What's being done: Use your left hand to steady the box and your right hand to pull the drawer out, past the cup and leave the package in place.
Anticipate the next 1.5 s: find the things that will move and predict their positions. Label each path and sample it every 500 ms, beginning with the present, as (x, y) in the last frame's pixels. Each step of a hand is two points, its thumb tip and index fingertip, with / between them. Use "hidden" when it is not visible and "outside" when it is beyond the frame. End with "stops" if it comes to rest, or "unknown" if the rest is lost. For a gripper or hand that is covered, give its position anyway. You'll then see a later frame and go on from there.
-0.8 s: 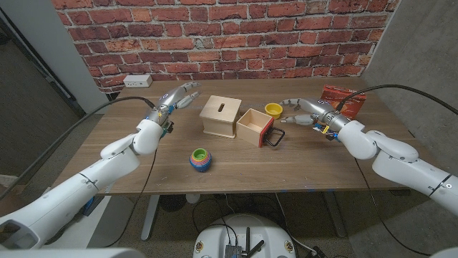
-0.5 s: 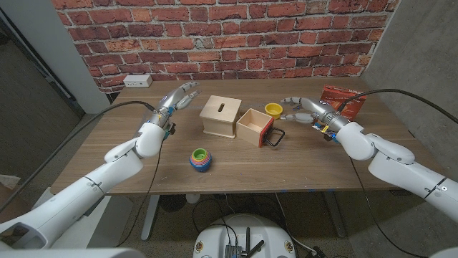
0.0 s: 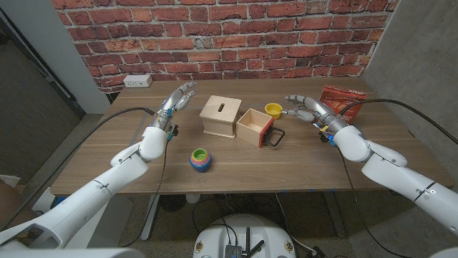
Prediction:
left robot hand: (196, 90)/(196, 83) (191, 92)/(192, 85) (188, 97)/(190, 88) (186, 98)/(188, 90)
right robot hand: (283, 112)/(286, 97) (286, 106)/(291, 95) (291, 103)/(296, 95) (299, 99)/(301, 96)

